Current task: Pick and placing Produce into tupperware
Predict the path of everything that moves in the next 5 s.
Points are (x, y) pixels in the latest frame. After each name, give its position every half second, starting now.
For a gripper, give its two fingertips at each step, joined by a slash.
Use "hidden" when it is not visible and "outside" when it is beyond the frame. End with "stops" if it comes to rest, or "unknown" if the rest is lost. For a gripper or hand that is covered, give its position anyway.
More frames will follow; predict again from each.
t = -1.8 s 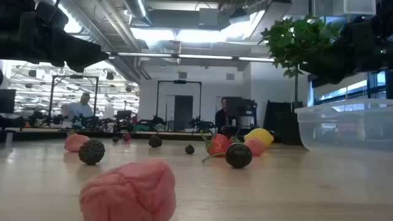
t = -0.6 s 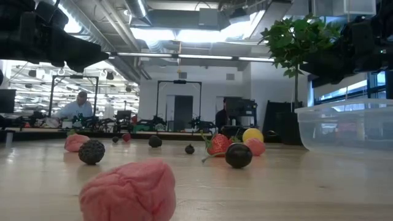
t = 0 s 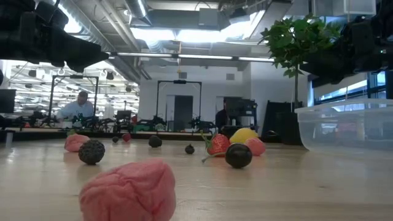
robot's right gripper: (303, 64)/(301, 72) (303, 64)/(301, 72) (303, 64)/(301, 72) (303, 64)/(301, 72) (304, 53)/(301, 63) (286, 48)/(284, 54) (253, 65)/(249, 64) (241, 112)/(236, 109) (243, 141)/(238, 137) (246, 152)/(241, 148) (246, 152)/(243, 149)

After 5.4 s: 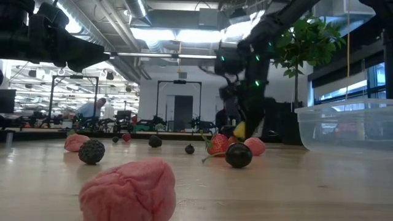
yellow lemon: (246, 130) (269, 86) (317, 78) (344, 115) (345, 122) (345, 122) (346, 123) (347, 123) (347, 124) (349, 134) (346, 139)
robot's right gripper: (245, 140)/(242, 137) (264, 88)/(262, 90) (327, 91)/(327, 96) (344, 135)/(344, 136) (345, 137)/(343, 138) (344, 137)/(343, 138) (344, 137)/(343, 138) (345, 137)/(343, 138) (348, 137)/(345, 139) (346, 135)/(342, 139) (321, 97)/(319, 106)

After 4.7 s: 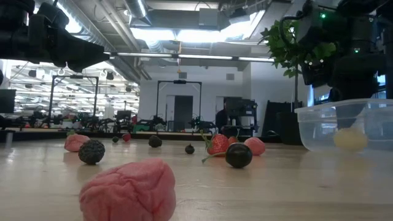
yellow lemon: (351, 140) (343, 139) (341, 139) (354, 140) (358, 141) stops
wrinkled pink fruit: (254, 147) (254, 147) (254, 147) (254, 147) (252, 146) (258, 121) (293, 88) (329, 111) (336, 135) (336, 140) (335, 141)
robot's right gripper: (347, 131)/(343, 135) (298, 78)/(293, 87) (252, 95)/(243, 100) (260, 153)/(247, 151) (257, 156)/(249, 155) (256, 143)/(252, 144) (301, 88)/(300, 90) (340, 122)/(339, 122) (338, 132)/(337, 132) (345, 125)/(341, 127) (287, 72)/(291, 74)

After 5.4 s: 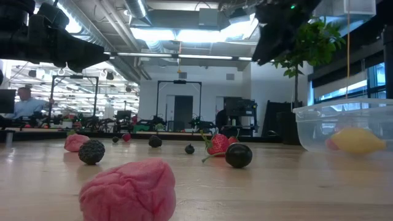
red strawberry: (234, 142) (234, 142) (234, 142) (234, 142) (234, 142) (233, 142) (233, 142) (237, 131) (278, 99) (317, 103) (333, 125)
robot's right gripper: (252, 66)/(258, 70) (234, 102)/(241, 105) (231, 123)/(239, 124) (233, 135)/(240, 135) (234, 135)/(240, 135) (234, 140)/(238, 140) (236, 140)/(236, 140) (240, 133)/(240, 133) (277, 93)/(277, 93) (329, 99)/(329, 99) (348, 133)/(348, 133)

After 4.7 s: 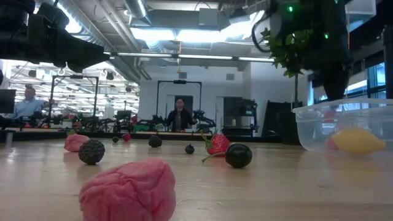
red strawberry: (330, 115) (335, 133) (337, 133) stops
robot's right gripper: (338, 117)/(338, 117) (347, 134)/(348, 133) (347, 134)/(348, 133) (343, 120)/(346, 118) (252, 80)/(255, 81) (207, 92)/(213, 92) (206, 118)/(212, 117) (212, 123)/(217, 123) (218, 136)/(223, 136) (216, 142)/(222, 142) (218, 150)/(223, 150)

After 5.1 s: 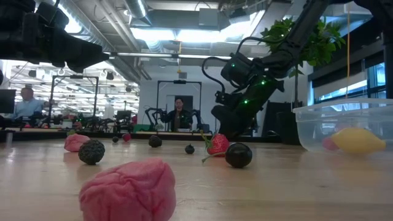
wrinkled pink fruit: (332, 143) (332, 143) (332, 143) (332, 143) (325, 143) (315, 144) stops
small red berry: hidden hidden (244, 103) (303, 111) hidden hidden hidden hidden hidden hidden hidden
robot's right gripper: (219, 151)/(224, 151) (221, 148)/(225, 148) (238, 107)/(241, 109) (309, 100)/(311, 101) (331, 133)/(334, 133) (333, 135)/(336, 134) (305, 98)/(309, 101) (244, 68)/(244, 76) (232, 52)/(229, 63) (211, 96)/(209, 101) (215, 116)/(214, 120)

